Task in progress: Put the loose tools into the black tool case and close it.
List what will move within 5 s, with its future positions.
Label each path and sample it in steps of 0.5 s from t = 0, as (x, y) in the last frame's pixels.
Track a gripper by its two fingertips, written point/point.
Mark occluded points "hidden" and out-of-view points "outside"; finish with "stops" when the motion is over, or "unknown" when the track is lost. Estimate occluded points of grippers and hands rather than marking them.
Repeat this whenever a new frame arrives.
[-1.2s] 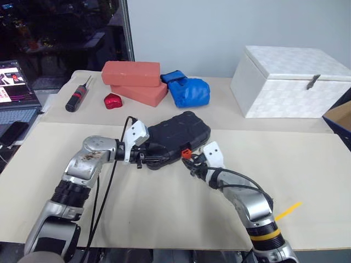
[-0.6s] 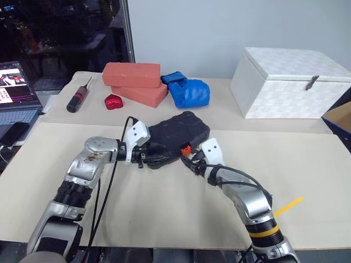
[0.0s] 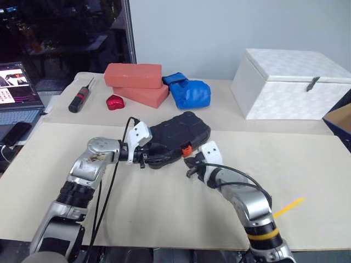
right gripper: (184, 160)/(185, 158) (183, 159)/(185, 157) (184, 145)/(186, 144) (182, 142)/(184, 141) (177, 142)/(179, 141) (190, 142)/(193, 141) (190, 158)/(191, 157) (186, 157)/(188, 156) (183, 156)/(185, 154) (180, 151)/(182, 150) (178, 146)/(180, 145)

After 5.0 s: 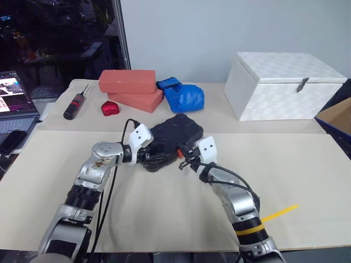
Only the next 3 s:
left gripper: (170, 155)/(168, 153) (168, 156)/(167, 154) (168, 158)/(167, 156) (168, 158)/(166, 156) (167, 157)/(166, 155) (154, 167)/(147, 157) (144, 175)/(133, 159)
right gripper: (178, 146)/(180, 145) (176, 146)/(179, 145) (177, 147)/(179, 146) (176, 148)/(178, 146) (175, 147)/(178, 145) (203, 167)/(213, 155) (224, 182)/(241, 162)

